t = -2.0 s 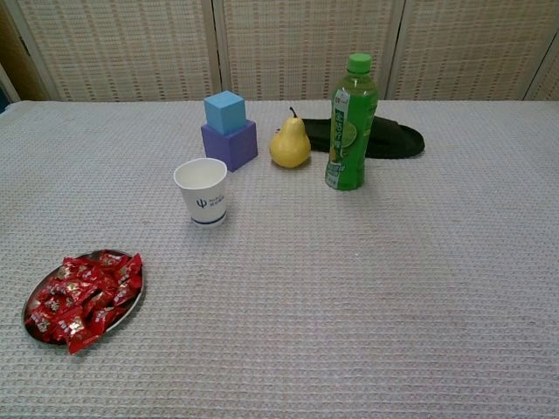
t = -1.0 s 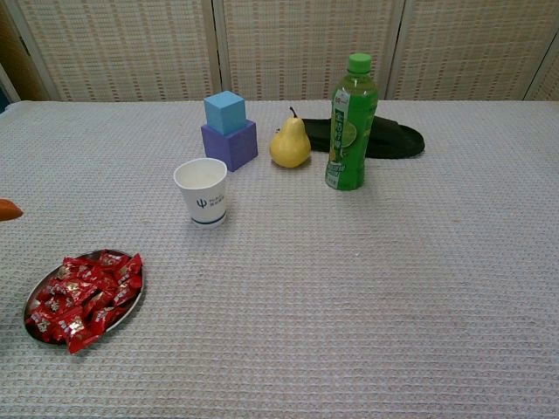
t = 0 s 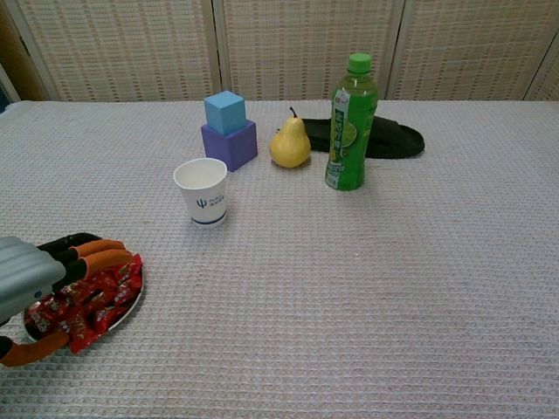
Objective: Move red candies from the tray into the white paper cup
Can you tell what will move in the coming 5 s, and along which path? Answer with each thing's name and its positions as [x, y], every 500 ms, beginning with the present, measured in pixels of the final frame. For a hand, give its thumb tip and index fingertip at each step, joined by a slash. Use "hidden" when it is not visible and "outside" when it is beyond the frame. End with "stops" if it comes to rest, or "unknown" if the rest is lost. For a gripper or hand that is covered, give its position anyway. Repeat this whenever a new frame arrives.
red wrapped candy: [79, 331] [82, 325] [71, 328] [58, 322] [81, 314] [84, 307] [103, 261] [160, 198] [209, 169] [209, 170] [198, 171]
red wrapped candy: [99, 300] [94, 299] [81, 304] [70, 301] [83, 297] [89, 291] [106, 244] [157, 182] [207, 154] [208, 157] [197, 159]
red wrapped candy: [54, 306] [49, 309] [34, 319] [19, 330] [15, 334] stops
red wrapped candy: [51, 291] hidden hidden hidden hidden [24, 287] stops
red wrapped candy: [41, 322] [37, 324] [26, 333] [17, 349] stops
red wrapped candy: [107, 318] [98, 325] [89, 330] [79, 333] [72, 325] [68, 319] [66, 328] stops
red wrapped candy: [103, 282] [98, 286] [85, 291] [79, 296] [80, 301] [82, 302] [86, 307] stops
five-fingered robot hand: [68, 337]/[133, 258] [75, 332]/[122, 288] [63, 336]/[106, 299] [66, 338]/[89, 316] [77, 319]/[94, 293] [83, 311]/[100, 285] [102, 268]/[115, 240] [158, 203]/[169, 179] [209, 174]/[216, 151] [209, 175]/[217, 155] [196, 175]/[205, 157]

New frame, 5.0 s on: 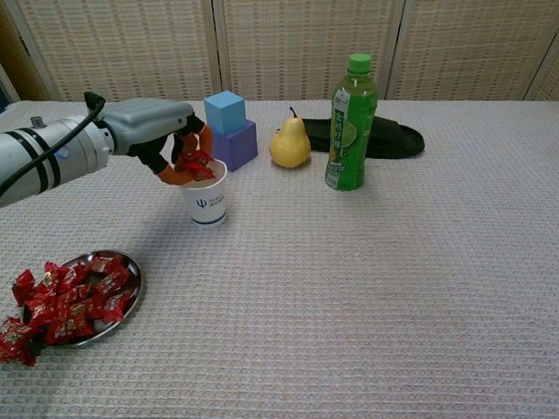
red wrapped candy: [17, 335] [17, 335] [17, 335] [17, 335] [17, 335] [17, 335] [17, 335] [10, 342] [4, 340] [1, 312] [48, 237]
red wrapped candy: [24, 287] [24, 287] [24, 287] [24, 287] [24, 287] [24, 287] [24, 287] [23, 286] [5, 295] stops
red wrapped candy: [17, 351] [17, 351] [17, 351] [17, 351] [17, 351] [17, 351] [17, 351] [17, 356] [12, 348] [3, 342] [0, 341]
red wrapped candy: [69, 329] [69, 329] [69, 329] [69, 329] [69, 329] [69, 329] [69, 329] [67, 330] [69, 329] [76, 322] [79, 319]
five-fingered robot hand: [196, 175]/[205, 157] [190, 167]/[211, 152] [173, 173]/[211, 127] [49, 265]/[72, 205] [0, 332]/[14, 262] [0, 363]/[35, 288] [3, 378]/[49, 320] [15, 368]/[34, 342] [21, 355]/[24, 340] [14, 330]/[14, 319] [66, 255]/[64, 246]

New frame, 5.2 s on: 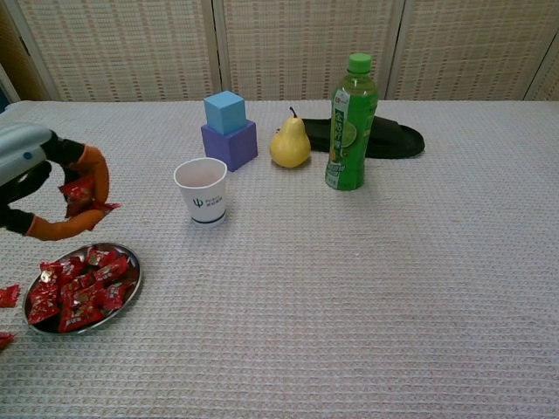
red wrapped candy: [79, 194] [202, 144] [220, 142] [215, 158] [207, 179] [202, 188] stops
red wrapped candy: [4, 297] [4, 297] [4, 297] [4, 297] [4, 297] [4, 297] [4, 297] [4, 297] [2, 298] [1, 298] [11, 264]
five-fingered robot hand: [103, 212]/[100, 203] [218, 160]/[216, 153] [232, 157]/[231, 151] [219, 164]/[225, 151] [196, 161]/[215, 134] [74, 223]/[106, 178] [0, 292]/[26, 245] [0, 310]/[14, 270] [0, 308]/[6, 280] [0, 305]/[0, 286] [10, 272]/[12, 254]

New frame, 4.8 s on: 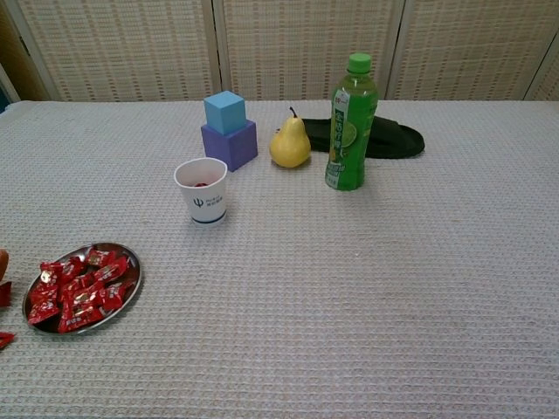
red wrapped candy: [0, 293] [34, 205] [153, 165] [191, 161] [196, 180] stops
red wrapped candy: [0, 341] [0, 341] [0, 341] [0, 341] [0, 341] [0, 341] [0, 341] [0, 341] [0, 341] [0, 344] [7, 310]
five-fingered robot hand: [0, 301]/[0, 281] [31, 214]/[36, 199] [150, 172]/[156, 160] [187, 167]/[192, 155] [192, 162]/[214, 132] [85, 222]/[121, 175] [9, 303]/[38, 244] [0, 352]/[18, 295] [0, 361]/[18, 320] [0, 358]/[7, 335] [8, 319]/[10, 303]

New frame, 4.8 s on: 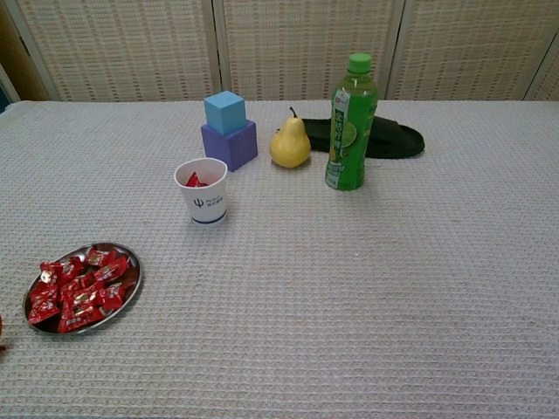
red wrapped candy: [0, 347] [16, 267] [168, 158] [194, 167] [209, 176] [207, 182] stops
red wrapped candy: [85, 298] [85, 298] [85, 298] [85, 298] [85, 298] [85, 298] [85, 298] [84, 298] [81, 298] [72, 301] [63, 305]
five-fingered robot hand: [0, 355]/[0, 340] [17, 277]/[22, 261] [169, 166]/[175, 153] [193, 170]/[202, 155] [199, 172]/[216, 148] [135, 219]/[173, 169] [63, 300]/[116, 236] [70, 317]/[114, 271] [72, 316]/[104, 286] [72, 318]/[95, 296] [72, 317]/[83, 300]

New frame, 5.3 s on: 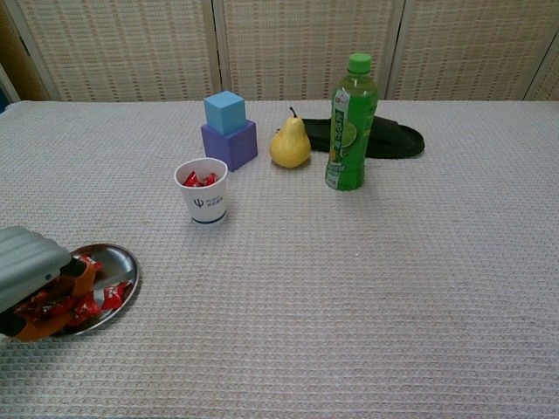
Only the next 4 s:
red wrapped candy: [84, 309] [88, 278] [135, 213] [198, 164] [210, 159] [207, 164] [202, 166] stops
red wrapped candy: [58, 306] [61, 277] [108, 213] [175, 162] [190, 155] [186, 155] [184, 167] [188, 174] [190, 175]
five-fingered robot hand: [71, 314]/[77, 298] [77, 287]/[79, 267] [125, 222]/[126, 203] [190, 172]/[191, 154] [203, 164]/[207, 149] [200, 165]/[210, 154] [196, 163]/[209, 151] [198, 160]/[217, 141] [200, 158]/[225, 132]

